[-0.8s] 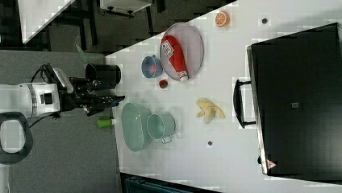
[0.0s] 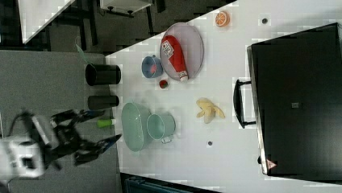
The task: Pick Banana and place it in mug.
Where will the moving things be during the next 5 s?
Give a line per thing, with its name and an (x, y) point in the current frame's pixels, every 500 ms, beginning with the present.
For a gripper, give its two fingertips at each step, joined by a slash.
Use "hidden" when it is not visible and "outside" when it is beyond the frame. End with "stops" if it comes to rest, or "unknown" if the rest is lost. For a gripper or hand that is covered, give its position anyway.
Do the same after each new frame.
yellow peeled toy banana: (209, 109) (209, 109) (209, 109) (209, 109) (208, 109) (198, 109) (178, 112) (158, 114) (133, 118) (116, 121) (129, 124)
robot gripper: (121, 135)/(105, 112) (158, 128)/(146, 113) (196, 121)/(187, 114) (217, 116)/(211, 114) (217, 113)/(213, 111) (207, 114)/(203, 112) (187, 117)/(183, 115) (167, 120)/(163, 119) (142, 125)/(139, 123) (125, 129)/(121, 126) (135, 130)/(132, 127)

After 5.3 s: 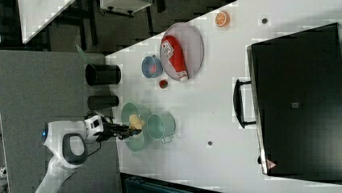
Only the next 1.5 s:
yellow peeled toy banana: (136, 125) (145, 125) (153, 126) (160, 126)
robot gripper: (142, 131)/(138, 127) (140, 132)/(133, 126) (138, 132)/(129, 124) (136, 132)/(125, 122)

